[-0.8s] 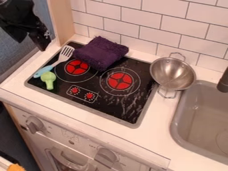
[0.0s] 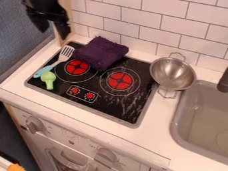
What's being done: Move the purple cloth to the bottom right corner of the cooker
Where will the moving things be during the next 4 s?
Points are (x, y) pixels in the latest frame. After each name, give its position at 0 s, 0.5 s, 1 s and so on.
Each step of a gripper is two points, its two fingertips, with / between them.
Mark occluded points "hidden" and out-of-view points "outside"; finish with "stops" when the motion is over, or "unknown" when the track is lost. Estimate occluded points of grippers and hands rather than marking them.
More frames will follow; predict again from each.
purple cloth: (101, 53) (101, 53) (101, 53) (99, 57) (97, 64) (97, 82) (104, 98) (107, 108) (107, 109)
black robot gripper: (43, 32)/(64, 39) (61, 40)/(81, 47) (80, 47)/(98, 54) (85, 54)/(103, 61) (82, 61)/(100, 67) (80, 80)/(101, 87) (87, 98)/(109, 108) (89, 107)/(111, 118) (87, 97)/(110, 107)

